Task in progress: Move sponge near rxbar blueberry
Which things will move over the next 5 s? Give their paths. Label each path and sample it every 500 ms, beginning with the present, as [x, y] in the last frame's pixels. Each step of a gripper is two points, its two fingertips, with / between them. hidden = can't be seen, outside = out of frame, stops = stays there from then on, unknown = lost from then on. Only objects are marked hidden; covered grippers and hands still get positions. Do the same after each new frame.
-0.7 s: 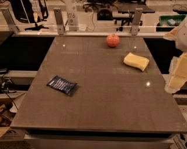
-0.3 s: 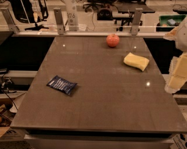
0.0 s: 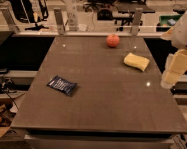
yellow sponge: [136, 61] [136, 61] [136, 61] [136, 61] [136, 61] [136, 61] [136, 61] [136, 61] [135, 61] [131, 59] [120, 59]
robot gripper: [166, 87]/[164, 81] [158, 76]/[157, 70] [153, 71]/[152, 65] [149, 70]/[149, 63] [146, 72]/[147, 64] [143, 73]/[144, 63] [139, 72]/[142, 62] [136, 70]/[139, 61] [135, 68]/[136, 61] [131, 66]/[132, 60] [121, 66]/[122, 60]

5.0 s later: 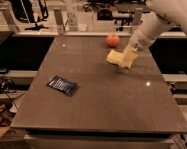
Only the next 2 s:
yellow sponge: [120, 59] [107, 63] [98, 68] [90, 74] [83, 80]
robot gripper: [121, 66]/[122, 60] [109, 71]/[109, 64] [100, 76]/[101, 69] [93, 82]/[94, 75] [86, 87]/[87, 80]

